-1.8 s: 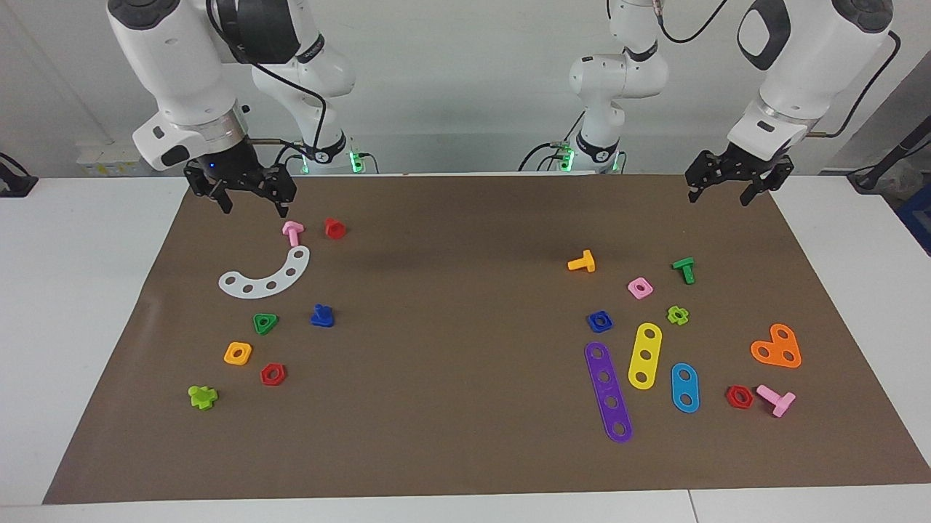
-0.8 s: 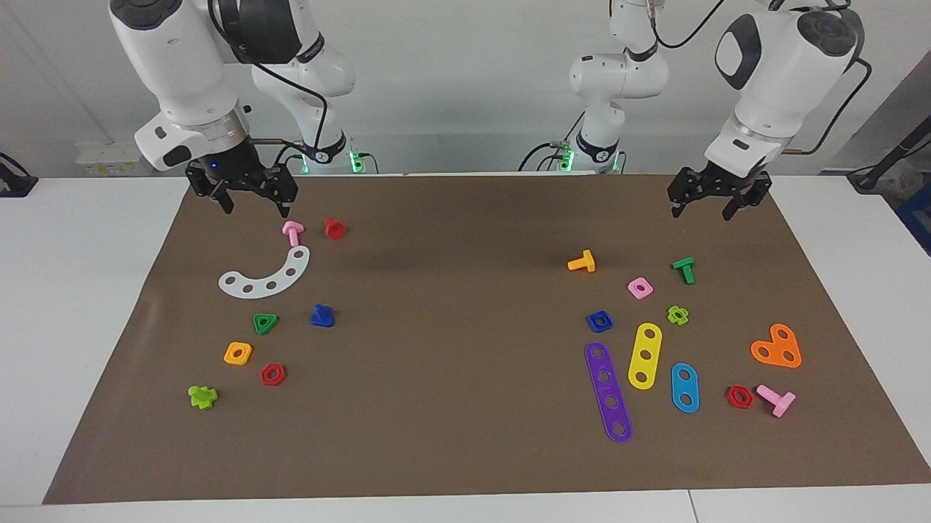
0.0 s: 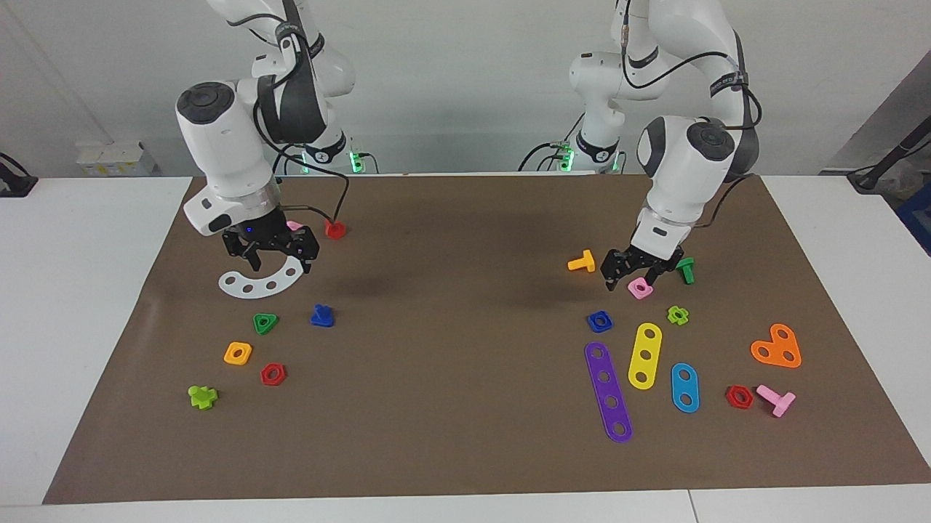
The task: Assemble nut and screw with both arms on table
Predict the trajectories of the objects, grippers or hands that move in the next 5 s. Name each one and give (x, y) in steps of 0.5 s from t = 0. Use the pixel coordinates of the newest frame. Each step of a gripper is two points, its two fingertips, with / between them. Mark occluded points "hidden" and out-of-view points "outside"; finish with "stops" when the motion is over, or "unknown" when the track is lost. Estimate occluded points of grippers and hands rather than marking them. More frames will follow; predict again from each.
blue screw: (323, 315) (323, 315) (323, 315) (323, 315) (323, 315) (334, 315) (381, 304) (426, 292) (455, 285) stops
blue square nut: (599, 321) (599, 321) (599, 321) (599, 321) (598, 323) (598, 322) (589, 320) (553, 311) (518, 305) (498, 302) (474, 297)
robot's left gripper: (614, 284)/(652, 279) (598, 311)/(628, 302) (586, 324)/(614, 316) (585, 323)/(608, 316) (588, 322)/(604, 318) (589, 322)/(607, 318) (579, 320)/(597, 316) (542, 312)/(561, 309) (506, 304)/(525, 301) (483, 300)/(502, 297) (456, 295)/(476, 293)
robot's right gripper: (259, 266)/(305, 268) (284, 297)/(327, 298) (299, 308)/(340, 306) (304, 312)/(339, 309) (310, 313)/(334, 311) (319, 313)/(327, 313) (381, 299)/(389, 299) (429, 285)/(437, 284) (456, 280)/(464, 279) (435, 279)/(463, 278) (352, 255)/(396, 254)

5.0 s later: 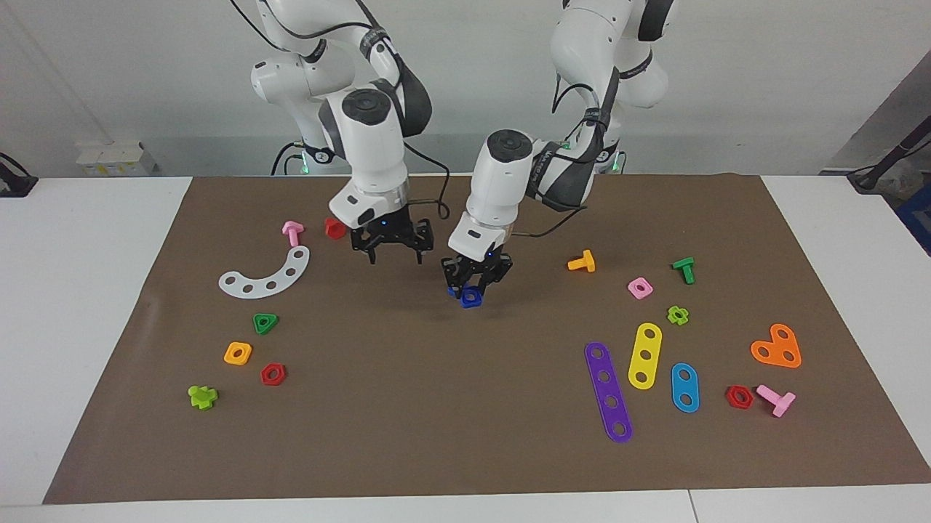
blue square nut: (471, 296) (462, 287) stops
robot's right gripper: (342, 252)/(386, 251) (259, 229)/(308, 232) (216, 221)/(268, 226) stops

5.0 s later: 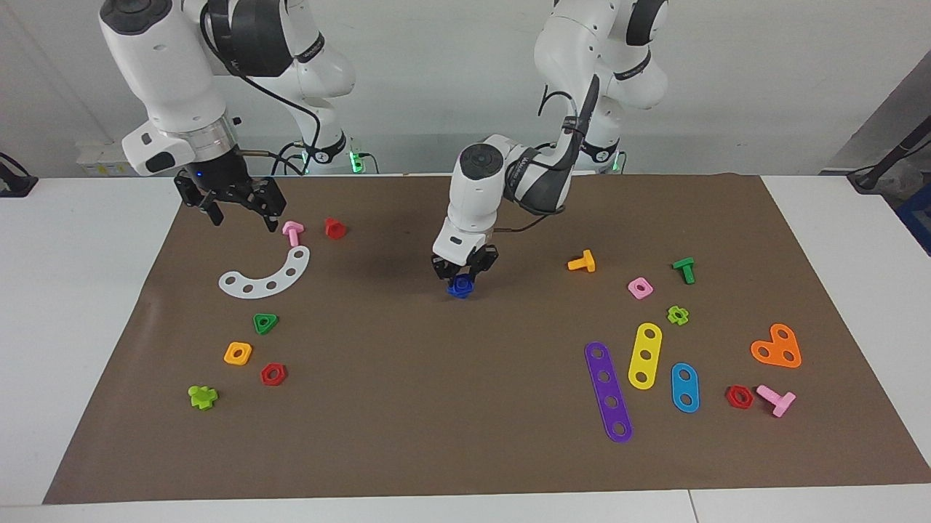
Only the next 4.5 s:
robot's left gripper: (451, 284)/(469, 280) (458, 287)/(476, 283) (455, 284)/(473, 279) (450, 274)/(469, 268) (444, 268)/(461, 262) (445, 272)/(462, 266) (443, 271)/(466, 264) (463, 282)/(500, 269) (587, 247)/(630, 241) (653, 215)/(702, 215)

